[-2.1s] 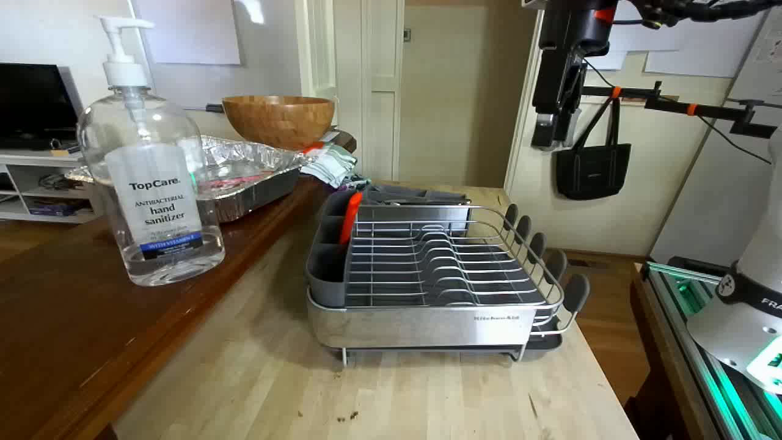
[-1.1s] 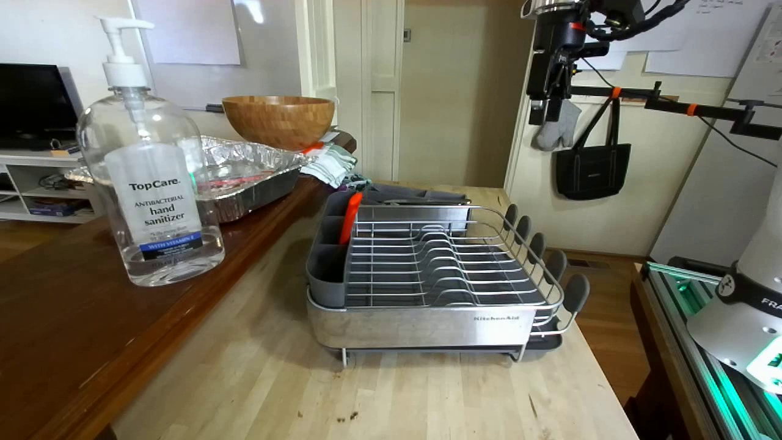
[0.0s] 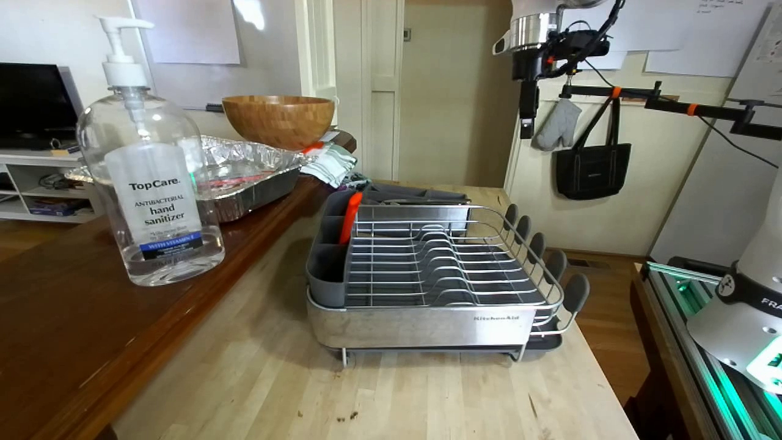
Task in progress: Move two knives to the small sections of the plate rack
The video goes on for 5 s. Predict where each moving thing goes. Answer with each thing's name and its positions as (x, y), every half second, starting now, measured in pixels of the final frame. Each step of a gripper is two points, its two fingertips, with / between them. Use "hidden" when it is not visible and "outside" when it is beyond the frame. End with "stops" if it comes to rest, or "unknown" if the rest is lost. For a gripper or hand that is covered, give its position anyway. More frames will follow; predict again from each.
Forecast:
gripper: (529, 137)/(527, 140) (500, 145)/(486, 150) (495, 147)/(482, 152) (479, 164)/(470, 174) (471, 177)/(461, 187) (468, 179)/(459, 189) (466, 183)/(461, 194) (461, 197)/(462, 207) (457, 202)/(458, 207) (459, 192)/(460, 198) (466, 182)/(466, 189)

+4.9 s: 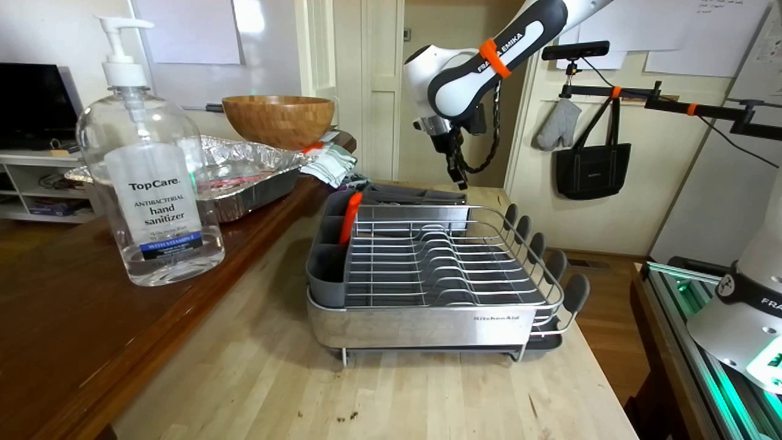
metal tongs: (415, 200) (415, 200) (415, 200) (415, 200) (415, 200) (414, 197) (418, 189) (422, 181) (426, 172) (428, 162) (425, 148)
gripper: (464, 181)/(464, 188) (469, 183)/(468, 195) (467, 178)/(467, 195) (466, 184)/(465, 200) (462, 192)/(460, 205) (459, 197)/(458, 201) (458, 196)/(457, 199) (458, 175)/(457, 178) (464, 154)/(464, 157) (465, 139)/(465, 142) (461, 119)/(462, 122)

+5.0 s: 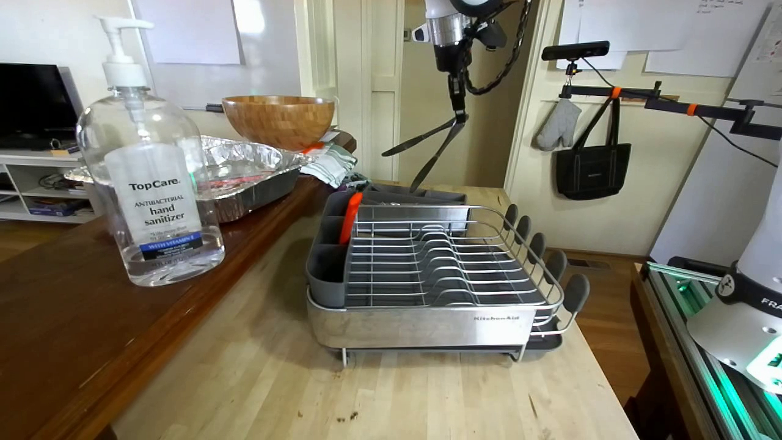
metal tongs: (425, 148) (425, 144) (444, 133) (429, 123) (414, 114) (401, 105) (390, 110) (371, 112) (335, 109) (296, 109) (285, 95)
aluminum foil tray: (195, 178) (195, 178) (195, 178) (195, 178) (195, 178) (195, 178) (195, 178) (195, 178) (194, 178) (187, 178) (176, 177)
gripper: (461, 119)/(462, 122) (460, 112)/(461, 115) (473, 94)/(475, 97) (474, 94)/(476, 97) (444, 64)/(449, 67) (421, 43)/(428, 45) (413, 48)/(420, 49) (375, 43)/(384, 43) (320, 36)/(329, 36) (280, 44)/(290, 45) (273, 14)/(285, 15)

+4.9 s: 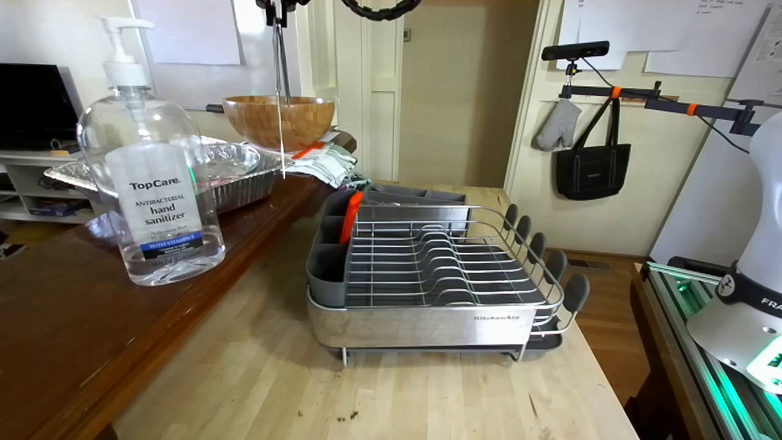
metal tongs: (282, 95) (292, 93) (294, 94) (294, 106) (305, 111) (324, 109) (330, 116) (329, 130) (336, 134) (338, 172) (331, 199)
gripper: (271, 19)/(282, 20) (287, 10)/(298, 12) (289, 11)/(300, 14) (289, 28)/(300, 30) (303, 25)/(315, 27) (329, 25)/(340, 27) (328, 54)/(338, 55) (319, 60)/(330, 61) (329, 66)/(339, 66) (327, 104)/(341, 103) (310, 50)/(361, 51)

